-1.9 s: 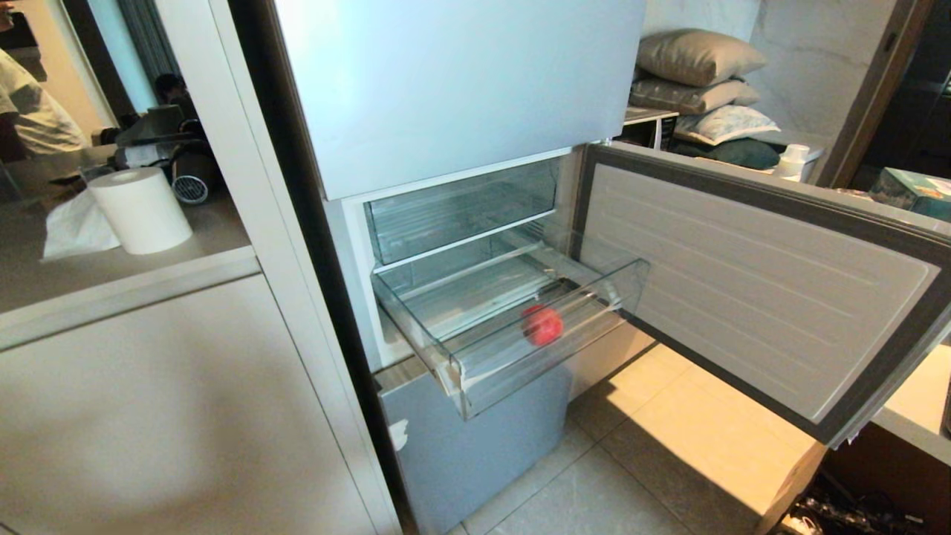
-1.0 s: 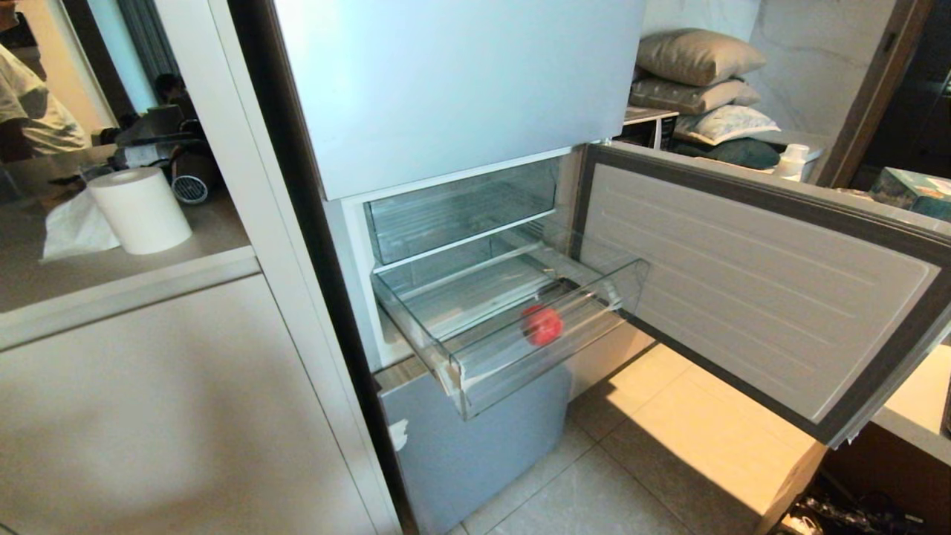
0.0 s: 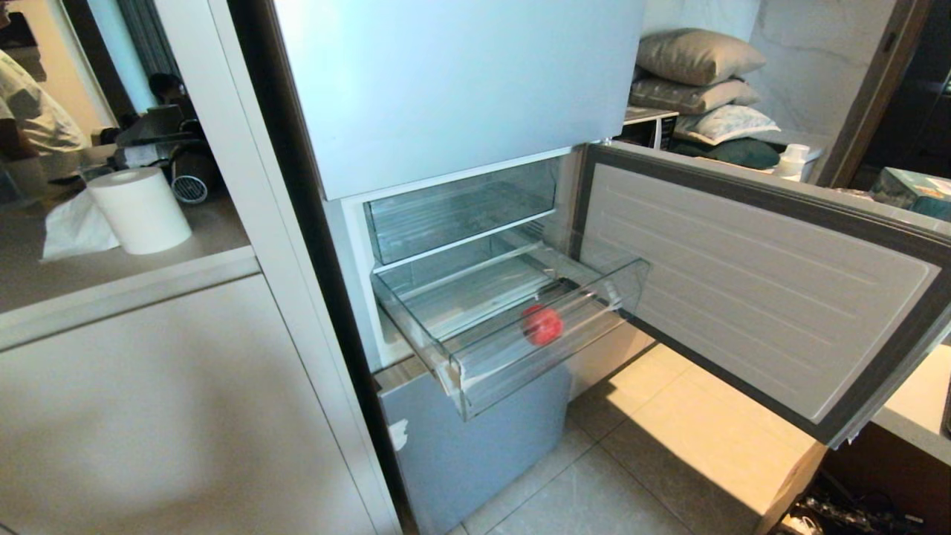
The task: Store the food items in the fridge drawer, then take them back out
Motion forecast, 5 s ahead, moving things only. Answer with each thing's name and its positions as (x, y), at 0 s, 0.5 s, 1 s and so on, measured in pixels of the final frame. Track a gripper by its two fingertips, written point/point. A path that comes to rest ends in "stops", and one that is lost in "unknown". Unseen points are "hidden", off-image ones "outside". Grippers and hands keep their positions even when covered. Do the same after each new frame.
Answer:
red apple: (542, 325) (542, 325) (542, 325) (542, 325) (542, 325) (542, 325) (542, 325) (542, 325) (543, 342) (546, 363) (548, 373)

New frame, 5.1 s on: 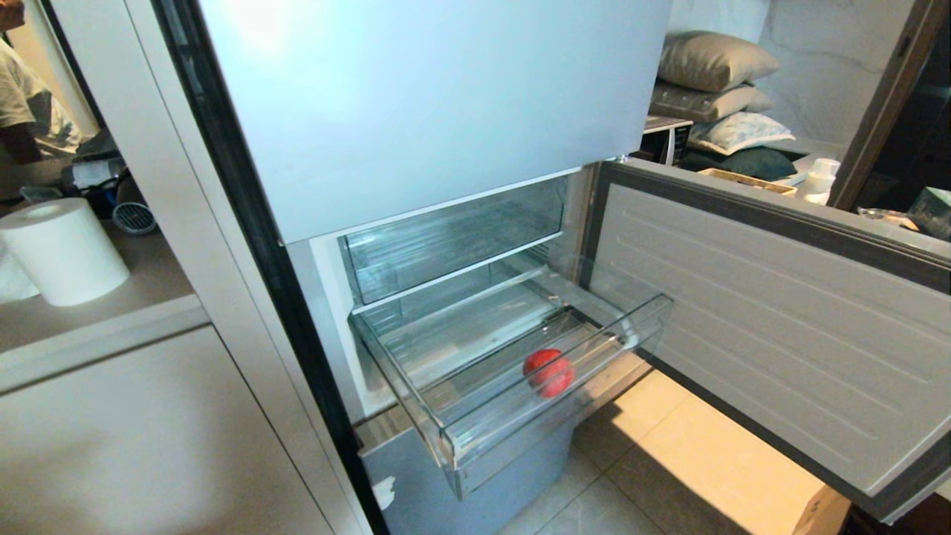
red apple: (548, 373) (548, 373) (548, 373) (548, 373) (548, 373) (548, 373) (548, 373) (548, 373) (548, 373) (588, 378) (692, 407)
robot's right gripper: outside (882, 390)/(884, 390) (686, 326)/(687, 326) (605, 305)/(606, 305) (616, 306)/(617, 306) (827, 350)/(829, 350) outside outside outside stops

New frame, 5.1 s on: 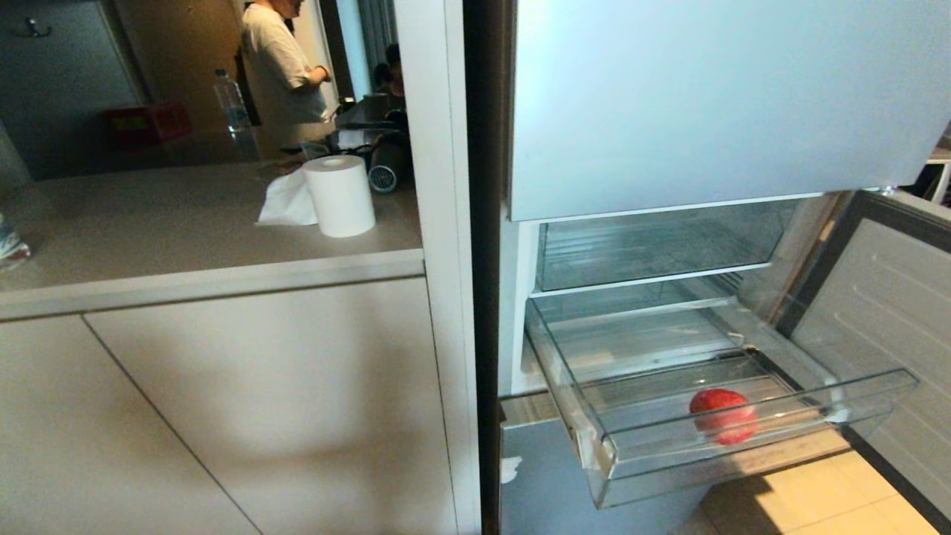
red apple: (724, 416) (736, 422) (737, 422) (737, 422) (737, 422) (737, 422) (737, 422) (737, 422) (738, 420) (743, 403) (753, 370)
robot's right gripper: outside (949, 533)/outside (847, 382)/(893, 381) (764, 393)/(831, 393) (718, 383)/(785, 384) (695, 382)/(760, 384) (687, 391)/(752, 391) (685, 403)/(749, 402) (698, 409)/(740, 408) (698, 387)/(738, 388) (713, 349)/(757, 352)

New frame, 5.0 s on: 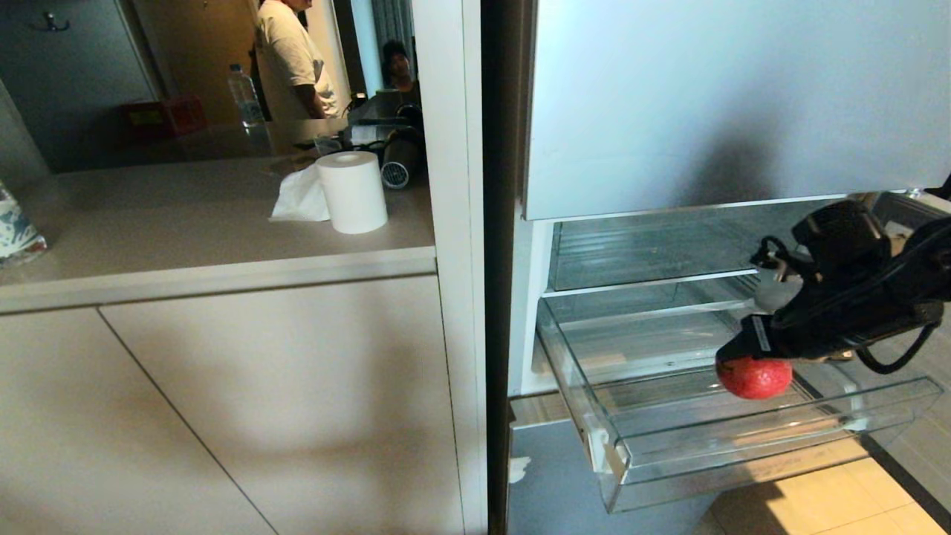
red apple: (753, 370) (859, 399) (950, 424) hidden hidden hidden hidden hidden hidden hidden hidden
robot's right gripper: (713, 349)/(757, 352) (791, 346)/(844, 348) outside outside outside outside outside outside outside outside outside

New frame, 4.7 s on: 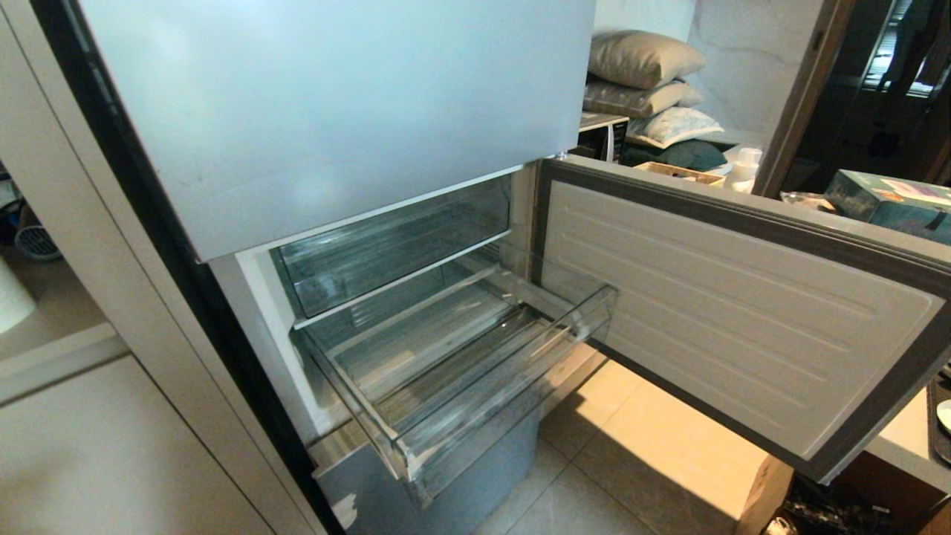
robot's right gripper: outside outside outside outside outside (950, 370)/outside outside outside outside outside outside

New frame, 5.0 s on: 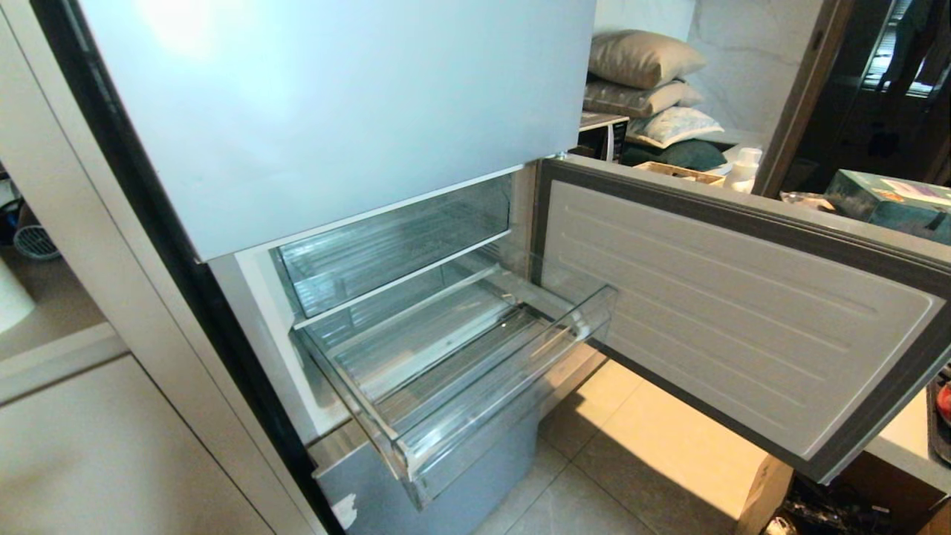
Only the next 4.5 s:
robot's right gripper: outside (816, 445)/(817, 445) (917, 519)/(919, 519) outside outside outside outside outside outside (778, 467)/(779, 467)

